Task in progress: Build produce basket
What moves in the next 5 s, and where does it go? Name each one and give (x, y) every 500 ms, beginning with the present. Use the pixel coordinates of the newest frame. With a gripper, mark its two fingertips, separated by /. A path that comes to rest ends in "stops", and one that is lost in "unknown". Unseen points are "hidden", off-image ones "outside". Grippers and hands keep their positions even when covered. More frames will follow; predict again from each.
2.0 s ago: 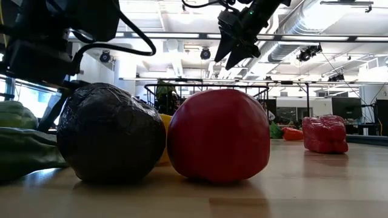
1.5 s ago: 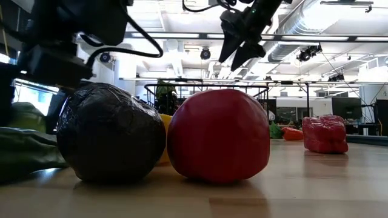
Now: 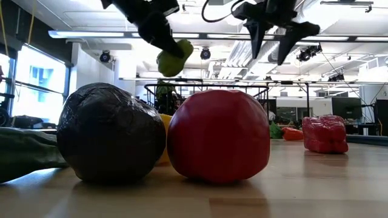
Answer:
red bell pepper: (325, 134) (325, 134) (325, 134) (325, 134) (325, 134) (325, 134) (326, 134) (315, 124) (297, 88) (275, 60) (246, 51)
robot's left gripper: (184, 56)/(185, 56) (193, 58)/(195, 60) (190, 58)/(194, 62) (190, 59)/(194, 62) (190, 59)/(194, 62) (191, 58)/(194, 62) (191, 58)/(194, 62) (191, 58)/(194, 62) (181, 50)/(187, 55) (163, 48)/(171, 51) (147, 60)/(159, 59)
robot's right gripper: (256, 59)/(278, 65) (272, 47)/(301, 53) (293, 35)/(328, 42) (312, 69)/(355, 73) (311, 93)/(352, 99) (298, 106)/(340, 114) (305, 133)/(348, 136) (307, 135)/(334, 137) (286, 90)/(309, 92) (268, 59)/(286, 64) (239, 52)/(249, 58)

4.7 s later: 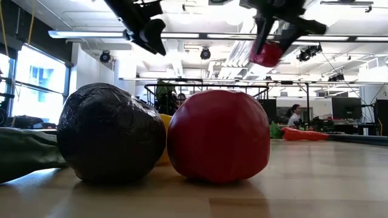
red bell pepper: (266, 54) (232, 50) (226, 60) (224, 71) hidden hidden hidden hidden hidden hidden hidden
robot's left gripper: (155, 52)/(165, 54) (140, 67)/(154, 64) (104, 83)/(123, 82) (77, 91)/(99, 93) (66, 109)/(90, 111) (64, 121)/(88, 122) (61, 133)/(84, 137) (67, 134)/(76, 137) (75, 131)/(83, 133) (104, 106)/(112, 105) (140, 72)/(145, 69)
robot's right gripper: (260, 55)/(275, 60) (230, 51)/(239, 56) (225, 62)/(230, 65) (223, 72)/(228, 74) (223, 72)/(228, 74) (224, 72)/(227, 74) (224, 72)/(228, 74) (224, 72)/(228, 74) (230, 75)/(236, 79) (233, 73)/(241, 79) (230, 65)/(243, 74)

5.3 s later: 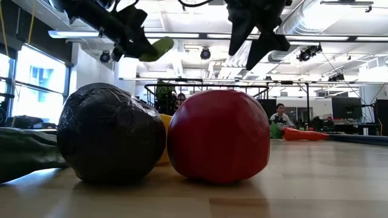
light green cucumber: (156, 50) (170, 52) (179, 53) hidden hidden hidden hidden hidden hidden hidden hidden
robot's left gripper: (153, 59)/(157, 56) (168, 56)/(170, 52) (179, 67)/(183, 60) (182, 59)/(188, 51) (182, 48)/(188, 40) (183, 30)/(188, 22) (176, 35)/(182, 28) (174, 37)/(179, 31) (173, 38)/(178, 32) (173, 38)/(178, 32) (167, 44)/(171, 39)
robot's right gripper: (233, 56)/(248, 69) (261, 44)/(284, 61) (324, 25)/(356, 45) outside outside outside outside outside outside outside (308, 69)/(309, 70)

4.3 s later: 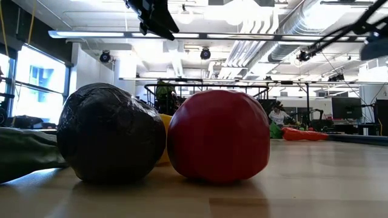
small red pear-shaped produce: hidden hidden (281, 70) (246, 64) hidden hidden hidden hidden hidden hidden hidden
robot's left gripper: (173, 38)/(178, 32) (170, 41)/(175, 36) (161, 49)/(165, 44) (159, 49)/(164, 39) (156, 42)/(164, 27) (146, 32)/(158, 12) (124, 39)/(143, 20) (98, 68)/(125, 51) (61, 105)/(101, 88) (32, 144)/(82, 126) (31, 179)/(69, 171)
robot's right gripper: outside (334, 79)/(335, 79) (272, 58)/(273, 59) (239, 46)/(240, 46) (233, 52)/(236, 55) (228, 55)/(235, 62) stops

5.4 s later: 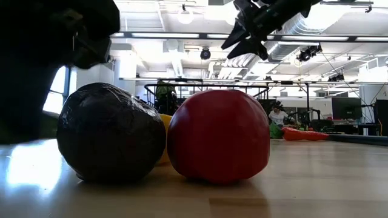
dark green zucchini: (22, 123) (113, 49) (148, 49) (169, 55) (180, 63) hidden hidden hidden hidden hidden hidden
robot's left gripper: (54, 147)/(67, 145) (136, 67)/(144, 61) (159, 56)/(164, 52) (177, 53)/(181, 50) (186, 61)/(189, 59) (188, 68)/(194, 65) (188, 67)/(195, 63) (186, 62)/(192, 58) (184, 57)/(190, 53) stops
robot's right gripper: (223, 49)/(228, 57) (220, 41)/(227, 55) (219, 29)/(226, 51) (224, 8)/(227, 37) outside/(237, 20) outside outside outside outside outside outside

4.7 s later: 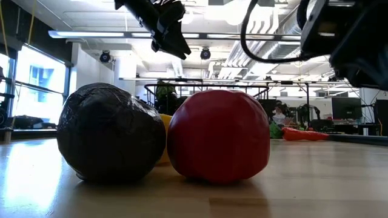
round orange produce: hidden (378, 142) (314, 117) (249, 83) (222, 61) (221, 66) (213, 81) (204, 95) (202, 98) stops
robot's left gripper: (185, 57)/(190, 53) (185, 57)/(190, 53) (185, 57)/(190, 54) (174, 62)/(178, 58) (174, 59)/(178, 52) (174, 48)/(179, 34) (170, 44)/(178, 19) (171, 55)/(178, 29) (166, 101)/(170, 80) (178, 114)/(184, 93) (178, 155)/(185, 146)
robot's right gripper: outside outside (286, 109)/(316, 123) (226, 78)/(240, 90) (216, 51)/(224, 61) (217, 55)/(225, 67) (219, 58)/(230, 72) (218, 56)/(228, 70) stops

